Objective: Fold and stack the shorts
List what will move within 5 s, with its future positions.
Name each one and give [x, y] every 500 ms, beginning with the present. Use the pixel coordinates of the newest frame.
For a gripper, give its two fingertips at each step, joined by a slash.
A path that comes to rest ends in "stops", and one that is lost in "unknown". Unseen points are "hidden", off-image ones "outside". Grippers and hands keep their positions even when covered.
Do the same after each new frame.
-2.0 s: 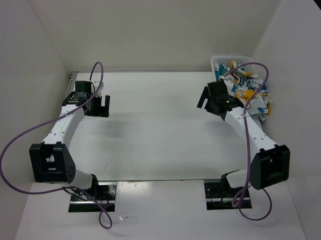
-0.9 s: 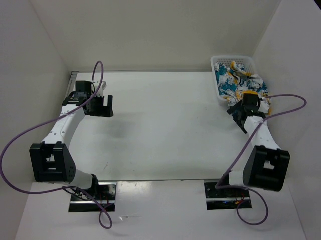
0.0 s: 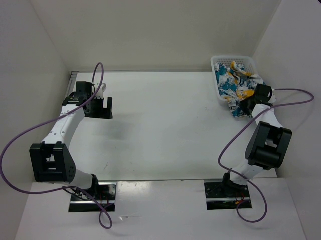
white, teal and yellow printed shorts: [242, 90] [236, 85] [208, 76] [156, 99] [152, 108] [149, 113] [146, 109] [133, 107] [143, 118] [147, 122] [144, 120]
robot's left gripper: [96, 116]/[112, 117] [97, 116]/[112, 117] [94, 104]/[110, 105] [81, 97]/[98, 97] [94, 109]/[104, 109] [110, 135]/[121, 135] [116, 118]/[116, 118] [150, 100]/[152, 102] [124, 104]/[127, 105] [112, 131]/[124, 133] [124, 130]/[124, 130]
robot's right gripper: [241, 106]/[241, 107] [238, 89]/[238, 89] [194, 18]/[194, 18] [149, 53]/[165, 55] [206, 85]/[209, 86] [167, 111]/[183, 113] [169, 106]/[186, 109] [185, 94]/[200, 100] [179, 119]/[194, 124] [162, 148]/[175, 150] [158, 150]/[160, 150]

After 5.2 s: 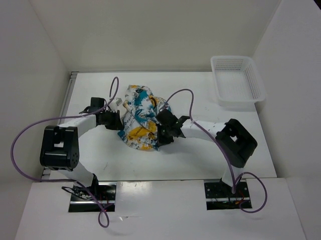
white, teal and yellow printed shorts: [143, 119] [139, 96] [141, 95] [145, 113] [145, 113] [145, 113] [145, 113] [145, 113] [145, 113] [145, 112] [143, 109]
robot's left gripper: [124, 128]/[124, 128] [111, 57]/[111, 57] [109, 109]/[121, 113] [101, 124]/[108, 124] [99, 114]/[106, 113] [98, 117]/[102, 117] [96, 116]/[101, 115] [97, 117]/[101, 117] [100, 118]/[105, 117] [103, 117]/[103, 117] [99, 112]/[99, 112]
robot's right gripper: [157, 145]/[157, 145] [171, 51]/[171, 51] [186, 119]/[198, 122] [187, 137]/[190, 138] [179, 136]/[187, 139] [178, 135]/[187, 140] [178, 137]/[187, 141] [178, 136]/[187, 141] [175, 136]/[184, 140] [175, 139]/[177, 140] [178, 130]/[178, 130]

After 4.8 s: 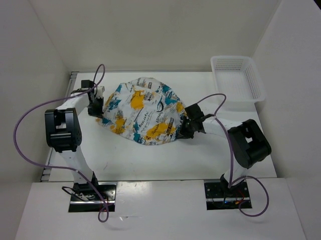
white, teal and yellow printed shorts: [145, 112] [142, 108] [144, 114] [144, 116] [144, 116] [144, 116] [143, 116] [143, 116] [141, 104] [145, 86] [194, 109]
robot's left gripper: [102, 117]/[102, 117] [100, 104]/[100, 104] [102, 132]/[103, 132] [103, 130]/[109, 129] [105, 132]/[109, 132] [105, 133]/[105, 133] [104, 132]/[105, 132] [106, 133]/[106, 133] [96, 90]/[96, 90] [82, 53]/[82, 53] [47, 25]/[47, 25]
robot's right gripper: [177, 137]/[177, 137] [179, 116]/[179, 116] [187, 129]/[187, 129] [187, 131]/[187, 131] [186, 131]/[186, 131] [186, 130]/[186, 130] [186, 131]/[186, 131] [186, 131]/[186, 131] [189, 107]/[189, 107] [198, 68]/[198, 68] [229, 78]/[229, 78]

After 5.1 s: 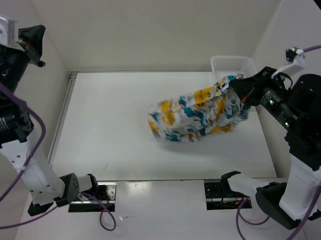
white, teal and yellow printed shorts: [202, 113] [218, 140] [162, 96] [137, 117] [138, 119] stops
robot's left gripper: [44, 24]/[44, 24] [81, 57]/[81, 57] [80, 50]/[80, 50] [91, 75]/[91, 75] [97, 128]/[102, 127] [97, 140]/[104, 139] [99, 139]/[99, 139] [97, 136]/[97, 136] [92, 147]/[92, 147] [92, 150]/[92, 150] [92, 150]/[92, 150]
robot's right gripper: [231, 79]/[231, 79] [204, 99]/[204, 99] [180, 47]/[180, 47] [181, 118]/[192, 122] [180, 122]/[186, 125] [178, 123]/[184, 126] [178, 123]/[184, 125] [178, 122]/[184, 125] [177, 123]/[187, 126] [184, 141]/[192, 146] [181, 142]/[185, 147]

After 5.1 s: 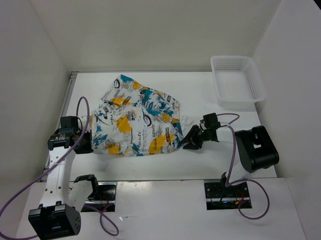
white, teal and yellow printed shorts: [136, 121] [139, 113] [148, 101] [154, 104] [155, 104] [155, 104] [155, 104] [156, 104] [156, 104] [155, 104] [157, 109]
robot's left gripper: [92, 150]/[92, 150] [93, 122]/[93, 122] [93, 109]/[93, 109] [110, 118]/[110, 118] [117, 108]/[122, 108] [121, 109]/[130, 110] [124, 107]/[131, 109] [126, 104]/[129, 105] [126, 103]/[126, 103] [107, 100]/[107, 100] [111, 136]/[113, 136]
robot's right gripper: [180, 143]/[183, 147] [177, 102]/[177, 102] [191, 105]/[191, 105] [195, 131]/[195, 131] [195, 130]/[195, 130] [196, 129]/[196, 129] [197, 129]/[197, 129] [197, 129]/[197, 129] [197, 129]/[197, 129] [198, 125]/[198, 125] [192, 132]/[201, 140]

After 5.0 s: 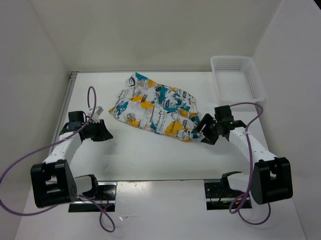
white, teal and yellow printed shorts: [157, 109] [157, 109] [157, 109] [156, 109] [152, 114] [149, 116] stops
robot's left gripper: [111, 136]/[113, 136] [117, 123]/[124, 124] [122, 119]/[123, 120] [116, 116]/[116, 116] [110, 138]/[110, 138] [105, 153]/[116, 155] [108, 155]/[120, 157] [107, 154]/[118, 156] [106, 148]/[117, 150] [106, 140]/[117, 141] [99, 144]/[113, 144]
robot's right gripper: [192, 132]/[201, 140] [192, 132]/[201, 140] [192, 132]/[201, 140] [192, 132]/[201, 139] [192, 131]/[202, 140] [191, 138]/[199, 145] [190, 138]/[196, 145] [189, 139]/[195, 145] [187, 139]/[193, 145] [186, 138]/[192, 143] [186, 137]/[192, 142]

